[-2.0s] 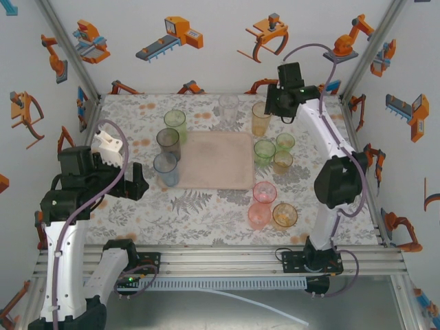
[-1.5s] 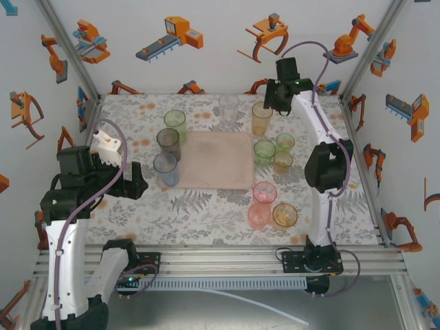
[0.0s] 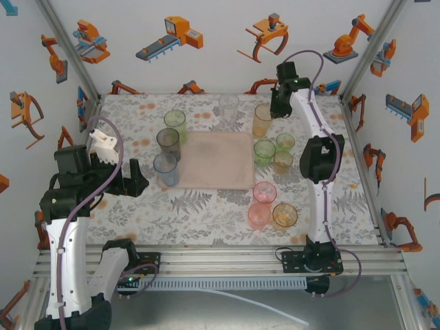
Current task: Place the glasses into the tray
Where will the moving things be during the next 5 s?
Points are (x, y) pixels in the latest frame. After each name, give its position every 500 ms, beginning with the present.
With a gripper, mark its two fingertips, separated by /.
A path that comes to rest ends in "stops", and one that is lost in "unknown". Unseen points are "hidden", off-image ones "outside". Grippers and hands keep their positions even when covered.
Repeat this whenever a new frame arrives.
tall amber glass: (263, 120) (264, 117) (267, 109) (264, 117) (251, 141) (240, 160) (221, 170) (205, 171) (197, 171) (195, 171) (194, 171)
robot's right gripper: (276, 107)/(278, 108) (279, 103)/(280, 104) (284, 94)/(285, 95) (280, 94)/(282, 94) (263, 124)/(265, 124) (250, 144)/(252, 144) (230, 153)/(232, 152) (208, 151)/(210, 150) (203, 153)/(205, 152) (201, 153)/(203, 152) (200, 153)/(202, 153)

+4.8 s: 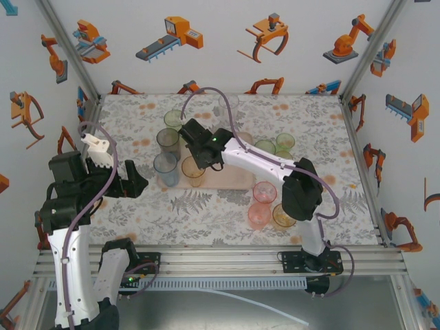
robot's right gripper: (200, 154)/(202, 153) (199, 153)/(202, 152) (194, 150)/(202, 147) (194, 147)/(204, 143) (214, 137)/(226, 134) (246, 150)/(259, 148) (251, 119)/(264, 119) (247, 92)/(258, 93) (236, 82)/(247, 83) (236, 86)/(247, 86) (239, 93)/(248, 94)

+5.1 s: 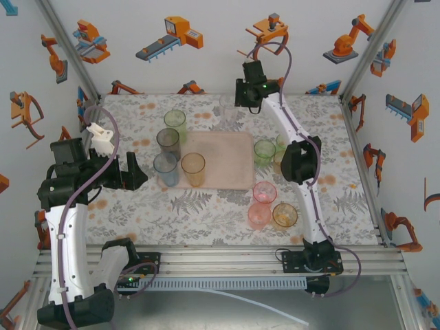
tall clear glass: (229, 110) (232, 113) (232, 113) (235, 106) (237, 100) (231, 104) (220, 115) (209, 126) (202, 135) (198, 140) (197, 142)
robot's right gripper: (239, 94)/(248, 95) (244, 98)/(249, 99) (246, 99)/(247, 99) (247, 97)/(247, 97) (251, 89)/(251, 89) (257, 76)/(257, 76) (251, 84)/(251, 84) (227, 102)/(227, 102) (209, 119)/(209, 119) (205, 122)/(205, 122) (203, 124)/(203, 124)

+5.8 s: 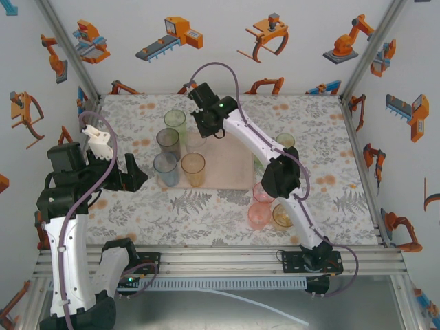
robot's right gripper: (203, 126)/(203, 126) (201, 126)/(202, 125) (198, 125)/(203, 124) (198, 125)/(207, 121) (198, 113)/(208, 110) (242, 119)/(253, 116) (279, 169)/(290, 169) (274, 180)/(283, 180) (274, 182)/(281, 182) (277, 183)/(279, 183) (279, 182)/(280, 182)

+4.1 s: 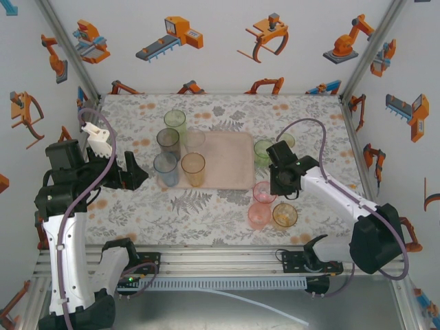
short pink glass: (264, 194) (265, 193) (266, 187) (267, 178) (257, 161) (240, 145) (224, 128) (218, 126) (214, 124) (210, 124) (207, 123)
robot's left gripper: (119, 158)/(143, 162) (119, 158)/(144, 162) (119, 158)/(144, 162) (119, 158)/(144, 162) (120, 158)/(144, 161) (122, 156)/(145, 159) (123, 151)/(145, 153) stops
robot's right gripper: (274, 182)/(281, 183) (277, 183)/(279, 183) (279, 182)/(280, 182) (280, 170)/(281, 170) (271, 141)/(271, 141) (249, 117)/(250, 117) (233, 115)/(233, 115) (228, 115)/(229, 115) (224, 113)/(225, 113) (221, 115)/(222, 115) (217, 114)/(218, 114)

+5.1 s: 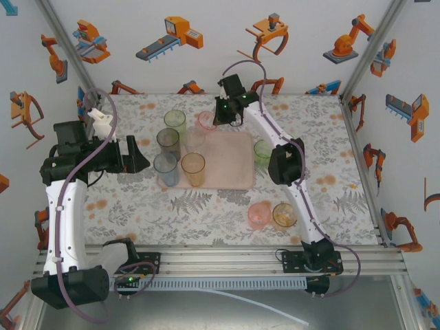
short pink glass: (206, 123) (205, 125) (203, 128) (201, 130) (199, 131) stops
robot's left gripper: (124, 150)/(146, 151) (124, 149)/(146, 150) (124, 148)/(146, 149) (124, 148)/(146, 149) (124, 148)/(146, 149) (124, 148)/(146, 149) (124, 147)/(146, 149) (124, 147)/(146, 149) (120, 147)/(143, 149) (118, 152)/(143, 158) (122, 161)/(145, 167)
robot's right gripper: (216, 114)/(217, 114) (214, 116)/(216, 116) (211, 118)/(214, 118) (209, 118)/(214, 118) (206, 118)/(211, 119) (204, 116)/(210, 118) (203, 116)/(210, 117) (206, 111)/(213, 113) (220, 99)/(229, 100) (266, 154)/(275, 154) (280, 183)/(289, 184)

